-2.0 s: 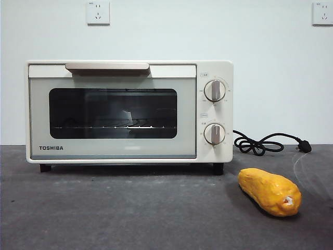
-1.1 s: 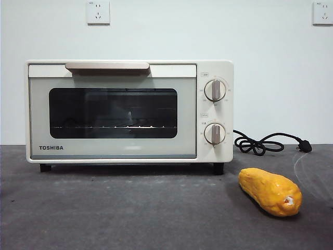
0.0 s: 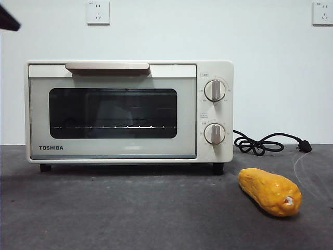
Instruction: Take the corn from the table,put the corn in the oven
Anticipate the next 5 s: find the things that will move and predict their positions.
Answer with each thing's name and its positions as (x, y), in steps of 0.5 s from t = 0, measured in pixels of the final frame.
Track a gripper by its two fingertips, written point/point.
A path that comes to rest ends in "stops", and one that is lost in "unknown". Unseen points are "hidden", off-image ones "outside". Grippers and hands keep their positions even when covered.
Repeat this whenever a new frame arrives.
yellow toy corn: (270, 192) (270, 192) (270, 192) (270, 192) (270, 192) (259, 193) (229, 157) (220, 58) (237, 2) hidden hidden
oven door with glass window: (113, 111) (113, 111) (113, 111) (113, 111) (113, 111) (113, 111) (113, 111) (113, 111) (113, 111) (112, 111) (106, 122)
left gripper: (19, 28)/(19, 26) (59, 2)/(59, 1) outside (73, 1)/(73, 1) (73, 2)/(73, 1) (72, 4)/(73, 3) (85, 7)/(86, 5) (104, 33)/(105, 31) (109, 53)/(110, 51) (106, 65)/(107, 64) (80, 98)/(82, 96)
right gripper: outside (283, 14)/(294, 30) (256, 90)/(292, 105) (245, 146)/(291, 154) (238, 180)/(287, 183) (243, 187)/(263, 184) (211, 147)/(235, 146) (202, 45)/(238, 49) outside outside outside

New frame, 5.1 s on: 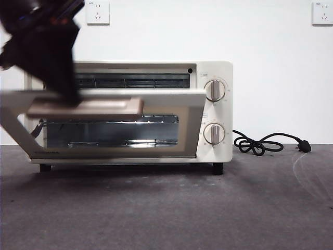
yellow toy corn: hidden hidden (134, 42) (102, 97) (114, 116) (115, 119) (111, 119) (116, 120) stops
oven door with glass window: (105, 124) (106, 168) stops
left gripper: (74, 105)/(78, 103) outside outside outside outside outside outside outside (50, 22)/(53, 20) (27, 25)/(29, 23) outside
right gripper: outside outside outside (97, 105)/(108, 92) (107, 125)/(119, 108) (105, 131)/(121, 103) (69, 110)/(100, 89) (32, 86)/(80, 79) outside outside outside

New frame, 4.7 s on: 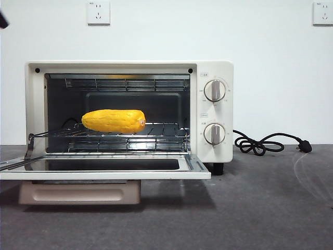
yellow toy corn: (113, 121) (113, 121) (113, 121) (113, 121) (116, 115) (122, 115) stops
oven door with glass window: (106, 170) (106, 170) (106, 170) (106, 170) (106, 146) (111, 117) (113, 111) stops
left gripper: (6, 27)/(8, 25) outside outside outside outside (34, 95)/(35, 93) (30, 83)/(32, 81) (12, 23)/(15, 21) outside outside outside
right gripper: outside outside outside outside outside outside outside outside (226, 2)/(231, 7) (229, 5)/(234, 9) (231, 7)/(236, 11)

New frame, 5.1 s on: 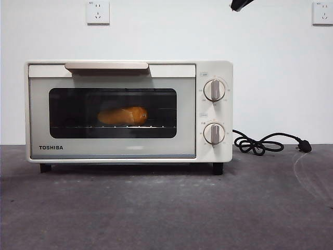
right gripper: (232, 7)/(237, 11) (232, 7)/(237, 11) (231, 7)/(237, 11) (231, 6)/(236, 11) (231, 7)/(236, 11) (231, 7)/(236, 11) (231, 7)/(236, 11) (231, 7)/(236, 11) (248, 16)/(253, 21) (286, 39)/(290, 43) outside

